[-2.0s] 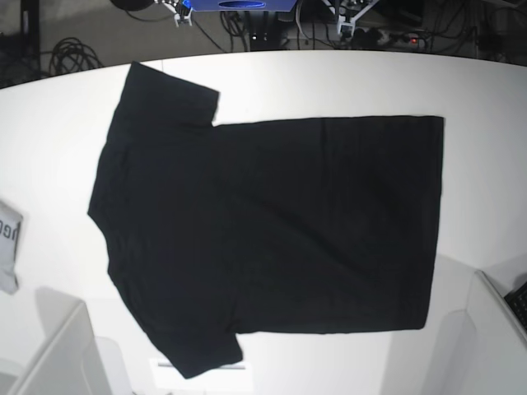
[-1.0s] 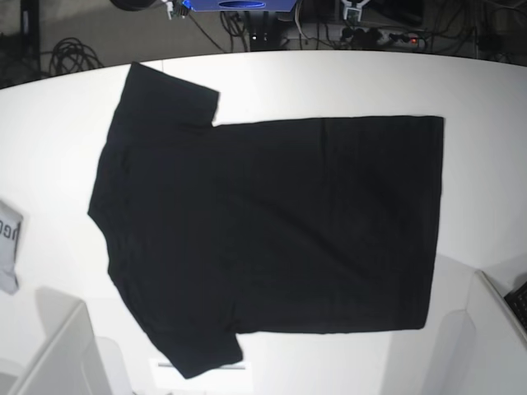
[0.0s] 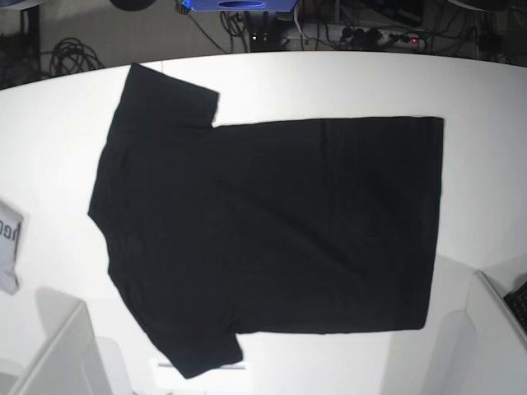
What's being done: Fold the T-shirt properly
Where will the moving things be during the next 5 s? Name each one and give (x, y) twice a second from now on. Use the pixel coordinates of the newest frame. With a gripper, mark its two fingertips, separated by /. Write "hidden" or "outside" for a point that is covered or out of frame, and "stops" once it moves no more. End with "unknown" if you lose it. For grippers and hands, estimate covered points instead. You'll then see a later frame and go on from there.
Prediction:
robot's left gripper: outside (423, 4)/(423, 4) (436, 25)/(436, 25) (462, 66)/(432, 64) (482, 78)/(447, 82) (484, 91)/(455, 101) (464, 107)/(437, 119) (446, 119)/(421, 133) (445, 127)/(422, 143) (429, 131)/(428, 131) (424, 121)/(423, 121)
robot's right gripper: outside outside (78, 26)/(78, 26) (90, 99)/(76, 90) (109, 131)/(99, 119) (133, 126)/(123, 117) (131, 116)/(131, 116) (130, 117)/(130, 117) (130, 117)/(130, 117) (131, 118)/(130, 118) (127, 112)/(126, 112)

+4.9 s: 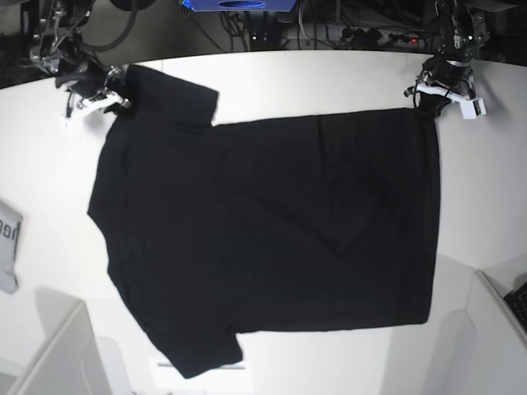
black T-shirt: (255, 220) (254, 203) (254, 203) (254, 210) (259, 225) (260, 233) (260, 237) stops
robot's left gripper: (424, 122)/(423, 122) (426, 104)/(425, 105) (424, 117)/(423, 117) (430, 144)/(430, 144) (438, 157)/(437, 158) (437, 151)/(437, 151) (445, 158)/(444, 158) (449, 170)/(448, 171) (447, 168)/(447, 168) (448, 178)/(448, 178) (459, 185)/(442, 198)
robot's right gripper: (127, 117)/(127, 117) (128, 93)/(127, 93) (125, 121)/(125, 120) (127, 166)/(126, 165) (123, 188)/(123, 187) (118, 207)/(117, 207) (133, 220)/(133, 220) (125, 225)/(124, 225) (140, 229)/(139, 228) (140, 230)/(139, 230) (132, 235)/(125, 229)

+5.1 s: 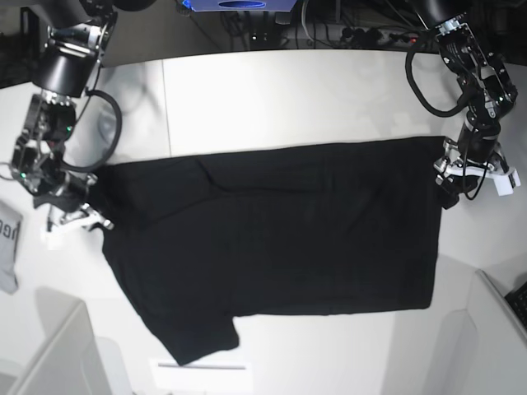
black T-shirt: (261, 238) (261, 238) (261, 238) (261, 238) (261, 236) (262, 228) (263, 201) (263, 177) (263, 163) (259, 159) (259, 159)
robot's left gripper: (461, 193)/(444, 206) (479, 135)/(462, 147) (457, 138)/(442, 150) (442, 158)/(429, 170) (433, 161)/(427, 166) (434, 155)/(433, 156) (439, 127)/(437, 128) (440, 103)/(438, 104) (440, 87)/(438, 88) (447, 85)/(433, 90) (508, 100)/(480, 112)
robot's right gripper: (116, 234)/(108, 227) (83, 184)/(74, 169) (96, 167)/(89, 150) (98, 186)/(92, 169) (104, 193)/(96, 177) (99, 174)/(98, 173) (99, 139)/(98, 138) (99, 113)/(98, 112) (104, 94)/(103, 93) (87, 92)/(81, 83) (57, 114)/(48, 100)

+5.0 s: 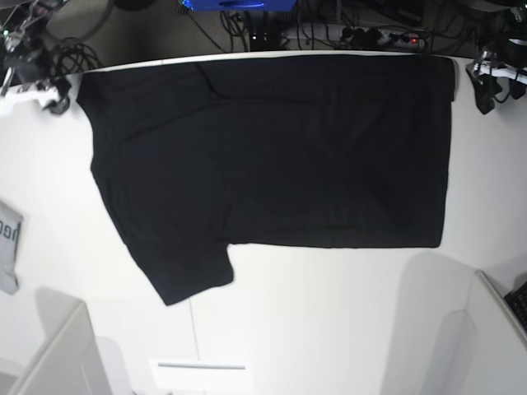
robot's left gripper: (508, 100)/(480, 112) (499, 135)/(499, 135) (501, 128)/(501, 128) (499, 120)/(499, 120) (499, 118)/(499, 118) (509, 127)/(497, 131) (506, 197)/(477, 203) (474, 241)/(447, 246) (451, 248)/(424, 254) (438, 246)/(436, 246) (441, 241)/(440, 241)
robot's right gripper: (57, 114)/(48, 100) (93, 199)/(81, 188) (131, 263)/(108, 251) (139, 278)/(115, 269) (149, 269)/(131, 265) (141, 265)/(140, 265) (141, 266)/(140, 265) (141, 265)/(140, 265) (139, 265)/(139, 265) (139, 265)/(139, 265) (140, 271)/(139, 270)

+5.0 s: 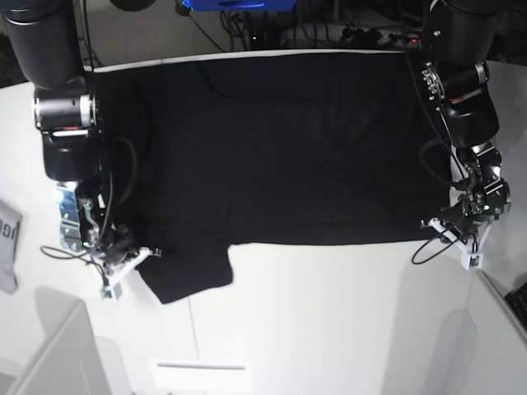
black T-shirt: (260, 159) (261, 158) (263, 150) (262, 135) (262, 123) (264, 117) (263, 111) stops
robot's left gripper: (441, 241)/(440, 241) (440, 240)/(439, 240) (462, 226)/(460, 226) (453, 195)/(452, 195) (457, 171)/(456, 171) (457, 142)/(456, 142) (455, 124)/(453, 124) (454, 124)/(453, 124) (491, 126)/(458, 123) (449, 149)/(449, 149) (427, 142)/(427, 142)
robot's right gripper: (140, 271)/(139, 270) (127, 271)/(126, 271) (114, 252)/(113, 251) (95, 221)/(94, 221) (91, 190)/(90, 190) (99, 155)/(98, 155) (89, 133)/(88, 133) (96, 123)/(95, 123) (94, 125)/(78, 121) (99, 164)/(99, 164) (89, 166)/(89, 166)

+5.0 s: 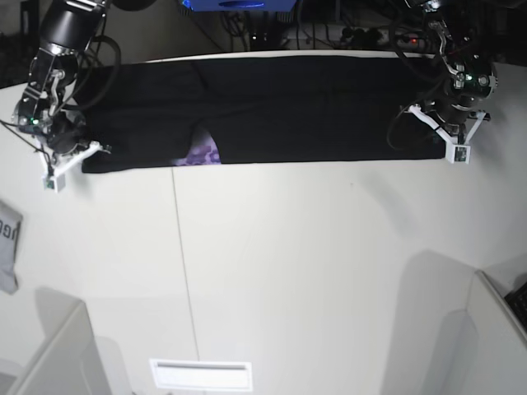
black T-shirt: (263, 111) (262, 112) (259, 141) (260, 172) (260, 177) (261, 177) (261, 177) (261, 177) (265, 176) (284, 171) (285, 171)
robot's left gripper: (427, 142)/(427, 142) (428, 130)/(428, 130) (418, 143)/(418, 143) (417, 184)/(417, 184) (427, 202)/(427, 202) (491, 173)/(465, 180) (475, 163)/(438, 172) (449, 174)/(415, 182) (431, 179)/(429, 180) (452, 166)/(449, 167) (450, 175)/(447, 175)
robot's right gripper: (89, 166)/(89, 166) (98, 143)/(98, 143) (105, 150)/(105, 150) (110, 189)/(110, 189) (103, 207)/(103, 207) (99, 199)/(99, 199) (102, 194)/(102, 194) (102, 191)/(102, 191) stops

